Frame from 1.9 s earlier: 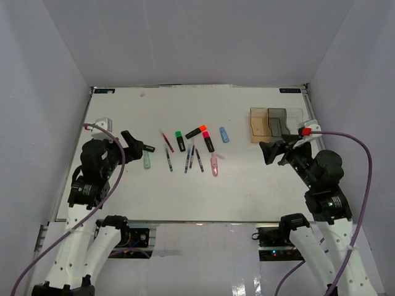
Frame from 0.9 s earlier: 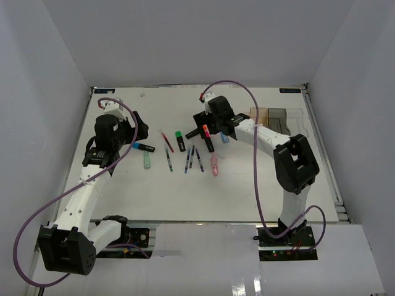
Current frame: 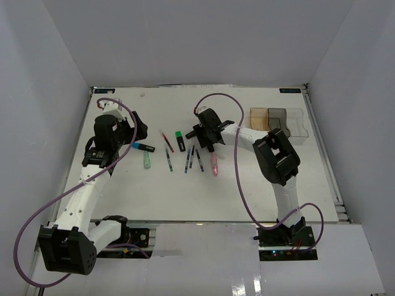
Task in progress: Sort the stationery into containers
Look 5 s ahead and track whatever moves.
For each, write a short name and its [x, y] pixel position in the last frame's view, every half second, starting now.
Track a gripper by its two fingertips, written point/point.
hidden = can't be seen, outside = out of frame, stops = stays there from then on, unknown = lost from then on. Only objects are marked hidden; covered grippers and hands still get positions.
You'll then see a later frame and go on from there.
pink-capped black highlighter: [209, 142] [212, 138] hidden hidden [295, 131] hidden [295, 131] stops
green-capped black highlighter: [180, 141] [180, 141] [180, 141] [180, 141] [180, 141] [180, 141] [180, 141] [180, 141] [180, 140] [186, 121] hidden
robot's right gripper: [203, 143]/[211, 139] [209, 137]/[213, 135] [277, 115]/[283, 115] [298, 119]/[304, 119] [289, 125]/[301, 124] [247, 103]/[264, 101] [179, 127]/[194, 122] [173, 143]/[185, 138] [177, 141]/[182, 139] [194, 117]/[199, 115] [289, 110]/[294, 109]

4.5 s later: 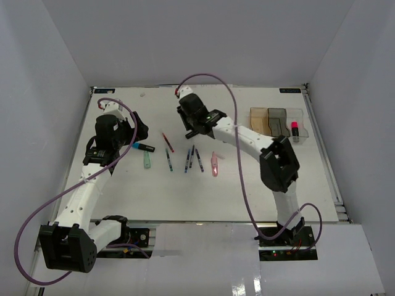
green-capped black highlighter: [186, 121] hidden hidden hidden [288, 129] [288, 129] [288, 129] [288, 129] hidden [288, 129] [288, 129]
orange-capped black highlighter: [196, 132] [196, 132] [196, 132] [196, 132] [196, 132] [196, 132] [196, 132] [196, 131] [198, 117] [202, 115] [201, 118]
robot's left gripper: [128, 131]/[147, 127] [128, 132]/[147, 127] [128, 132]/[147, 128] [129, 133]/[147, 129] [156, 131]/[174, 133] [183, 125]/[198, 134] [187, 128]/[200, 137] [194, 128]/[198, 131] [197, 117]/[202, 118] [201, 120]/[206, 118] [200, 118]/[204, 116]
robot's right gripper: [189, 122]/[194, 119] [286, 110]/[292, 109] [297, 126]/[303, 126] [287, 124]/[304, 124] [273, 99]/[295, 101] [258, 131]/[276, 129] [252, 140]/[269, 136] [251, 141]/[267, 137] [246, 143]/[261, 139] [212, 137]/[228, 132] [198, 132]/[214, 127]

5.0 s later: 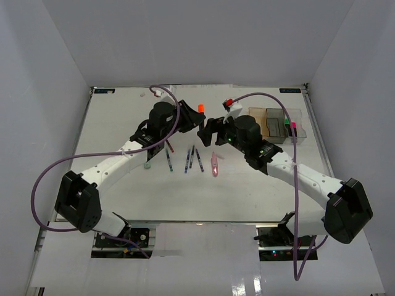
orange-capped black highlighter: [201, 118] [200, 120] [205, 120] [212, 120] hidden hidden [291, 129] hidden hidden hidden [291, 129]
blue-capped black highlighter: hidden hidden hidden hidden [143, 147] [143, 147] [143, 147] [143, 147] [144, 147] [144, 147] [148, 137]
robot's left gripper: [200, 118]/[204, 116] [199, 120]/[203, 118] [197, 121]/[203, 119] [168, 117]/[184, 111] [139, 142]/[155, 134] [133, 141]/[148, 132] [129, 145]/[143, 133] [127, 146]/[139, 132] [130, 150]/[140, 139] [134, 145]/[138, 141] [139, 135]/[142, 131]
robot's right gripper: [198, 132]/[214, 127] [197, 129]/[205, 126] [199, 128]/[201, 128] [245, 123]/[247, 123] [287, 121]/[289, 121] [292, 127]/[295, 127] [289, 118]/[306, 120] [266, 125]/[284, 125] [252, 130]/[269, 127] [252, 129]/[269, 126] [244, 134]/[260, 128]

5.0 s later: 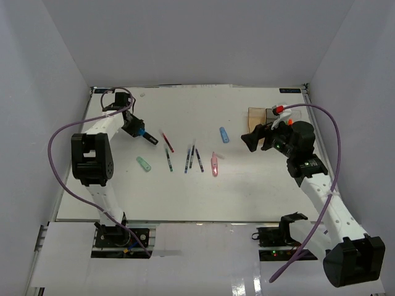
blue-capped black highlighter: [148, 136] [168, 131] [168, 138] [171, 139] [172, 139] hidden hidden [288, 125] stops
robot's left gripper: [140, 134]/[143, 130] [161, 119]/[164, 117] [162, 123]/[166, 122] [165, 126]/[168, 125] [159, 128]/[171, 127] [139, 126]/[157, 122] [133, 134]/[152, 129] stops
robot's right gripper: [241, 136]/[257, 129] [192, 152]/[203, 141] [164, 146]/[177, 135] [167, 143]/[169, 141] [180, 143]/[182, 142] [268, 123]/[271, 123] [295, 121]/[297, 121] [287, 120]/[300, 121] [233, 127]/[250, 124] [214, 145]/[229, 141] [219, 136]/[232, 133]

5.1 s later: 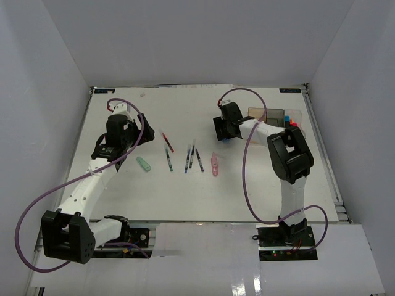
blue correction tape: [224, 135] [224, 135] [261, 125] [271, 128] stops
green correction tape: [144, 164] [144, 164] [144, 164] [144, 164] [143, 164] [142, 164] [141, 165] [150, 155] [168, 137] [175, 132] [174, 129]
robot's left gripper: [134, 136]/[152, 130] [134, 136]/[152, 130] [134, 136]/[152, 131] [134, 136]/[153, 131] [130, 145]/[148, 138] [131, 170]/[148, 161] [135, 168]/[146, 162] [143, 162]/[148, 159] [168, 138]/[172, 136] [174, 134]/[177, 132] [174, 131]/[177, 129]
robot's right gripper: [220, 137]/[232, 134] [221, 135]/[225, 134] [258, 114]/[263, 114] [269, 125]/[281, 125] [258, 129]/[278, 129] [251, 146]/[270, 145] [248, 145]/[266, 144] [240, 149]/[257, 145] [204, 154]/[218, 145] [172, 142]/[187, 133] [168, 140]/[179, 134]

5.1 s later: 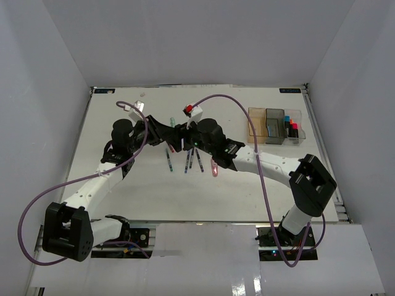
green correction tape: [174, 128] [174, 128] hidden hidden hidden [274, 129] hidden [274, 129] stops
robot's left gripper: [174, 131]/[177, 130] [173, 131]/[177, 129] [167, 133]/[179, 129] [159, 133]/[173, 129] [155, 137]/[170, 132] stops
robot's right gripper: [168, 139]/[178, 134] [172, 136]/[174, 135] [187, 135]/[189, 134] [261, 127]/[263, 127] [275, 126]/[277, 126] [273, 128]/[282, 128] [237, 134]/[249, 132] [215, 170]/[229, 167] [211, 176]/[224, 173] [211, 173]/[221, 171] [214, 171]/[218, 170]

